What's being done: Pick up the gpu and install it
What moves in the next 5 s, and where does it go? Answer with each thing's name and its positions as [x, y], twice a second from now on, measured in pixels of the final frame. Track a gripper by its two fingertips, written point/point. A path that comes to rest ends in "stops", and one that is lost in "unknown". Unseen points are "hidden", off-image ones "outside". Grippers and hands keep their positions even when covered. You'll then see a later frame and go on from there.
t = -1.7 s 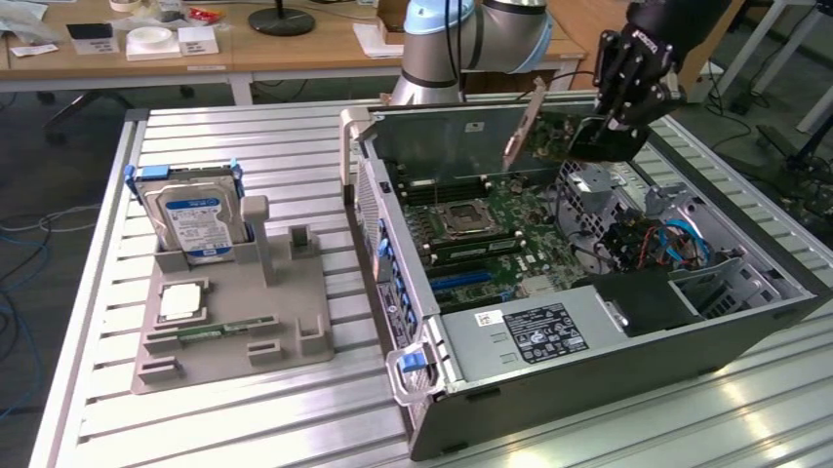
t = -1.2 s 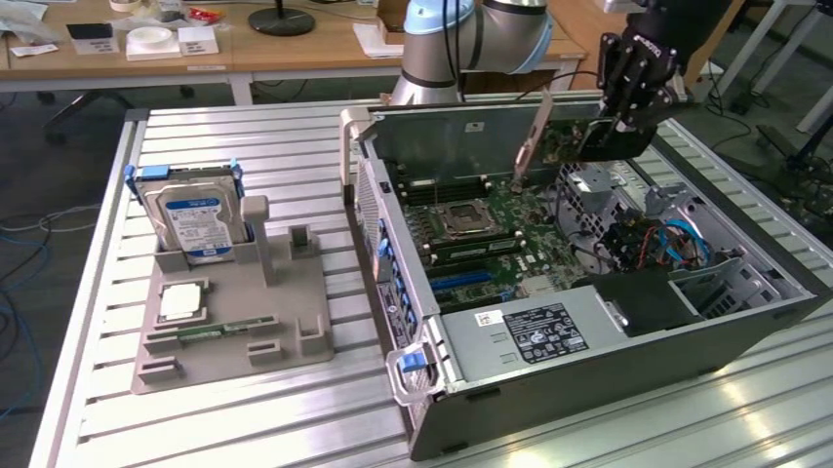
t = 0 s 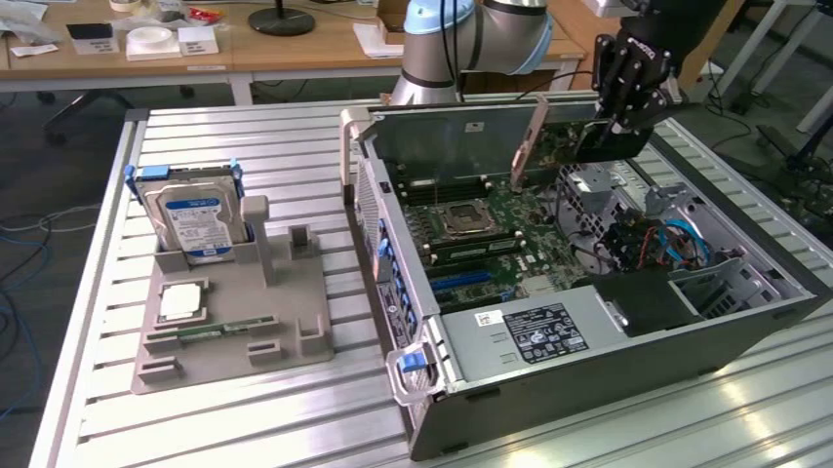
graphics card: [583, 142] [577, 144] [574, 144] [574, 144] [572, 145] [569, 146] [567, 146] [564, 146] [558, 147] [552, 149] [546, 150]
gripper: [599, 133]/[606, 142] [592, 135]/[599, 144] [589, 136]/[596, 145] [589, 136]/[596, 145] [589, 136]/[596, 145] [585, 137]/[592, 146] [584, 137]/[591, 147] [581, 138]/[587, 147] [571, 139]/[577, 148] [565, 139]/[571, 149] [562, 141]/[568, 151]

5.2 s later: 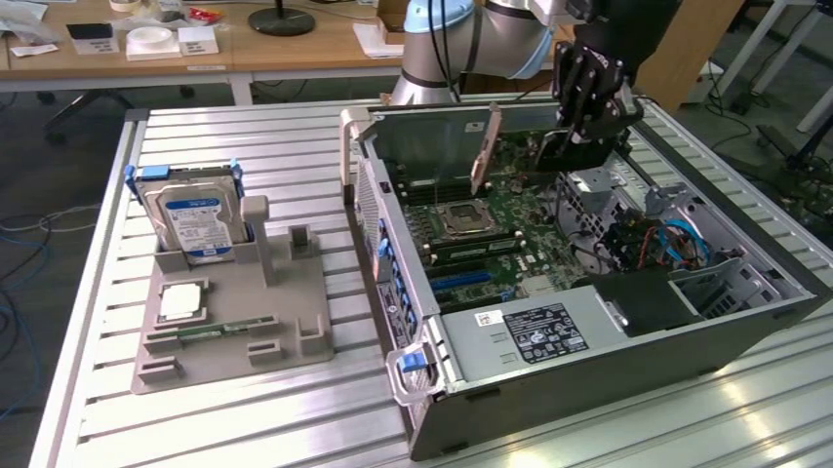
graphics card: [544, 151] [542, 154] [540, 157] [540, 161] [540, 162] [540, 164] [539, 167] [538, 172] [533, 177] [525, 182] [520, 185]
gripper: [560, 143]/[567, 152] [556, 146]/[562, 156] [554, 150]/[561, 160] [556, 155]/[562, 165] [556, 156]/[562, 166] [556, 156]/[562, 166] [555, 160]/[561, 170] [557, 165]/[563, 175] [553, 169]/[559, 180] [544, 175]/[550, 186] [539, 178]/[545, 188]

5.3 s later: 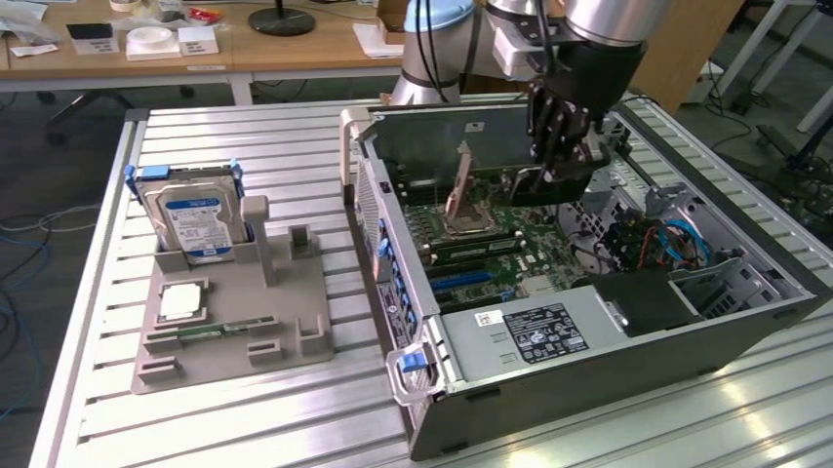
graphics card: [518, 186] [512, 191] [509, 196] [509, 196] [508, 198] [507, 202] [506, 206] [504, 210] [502, 215] [499, 219] [498, 221]
gripper: [536, 179]/[542, 189] [529, 183]/[534, 194] [526, 189]/[531, 200] [525, 190]/[530, 201] [524, 191]/[530, 201] [524, 194]/[529, 205] [524, 200]/[529, 211] [520, 206]/[526, 217] [518, 211]/[523, 221] stops

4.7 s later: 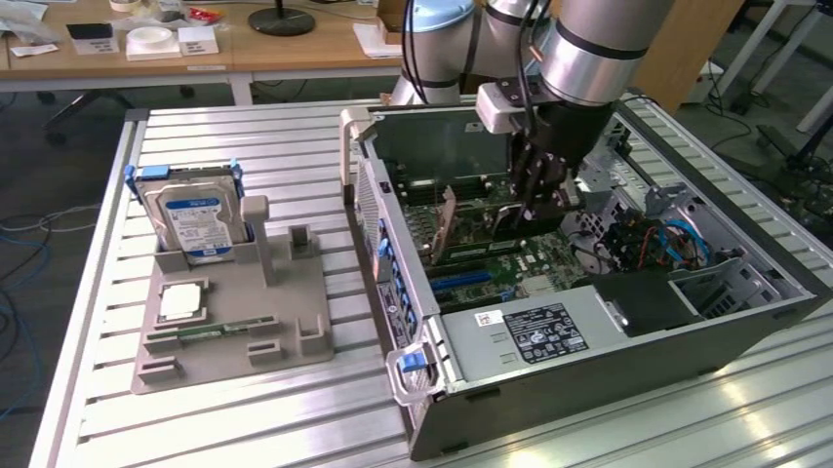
graphics card: [498, 221] [497, 221] [495, 221] [493, 224] [491, 228] [489, 231] [489, 234] [486, 238] [482, 240] stops
gripper: [515, 215]/[521, 225] [513, 215]/[519, 225] [512, 216]/[517, 226] [511, 217]/[516, 228] [510, 222]/[514, 232] [508, 226]/[513, 236] [507, 227]/[512, 237] [502, 230]/[507, 240] [499, 234]/[504, 244] stops

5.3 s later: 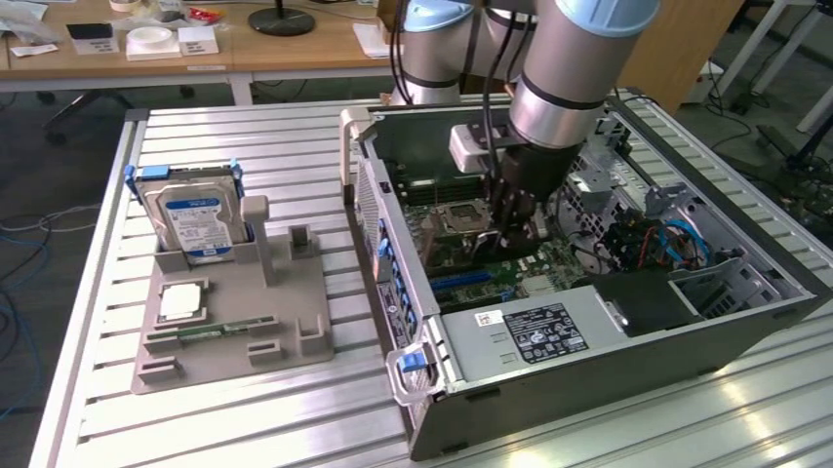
graphics card: [478, 247] [475, 249] [472, 250] [470, 251] [468, 251] [467, 251] stops
gripper: [494, 240]/[499, 250] [490, 242]/[495, 252] [486, 243]/[491, 254] [483, 243]/[488, 254] [481, 243]/[485, 254] [479, 244]/[484, 255] [477, 246]/[482, 256] stops

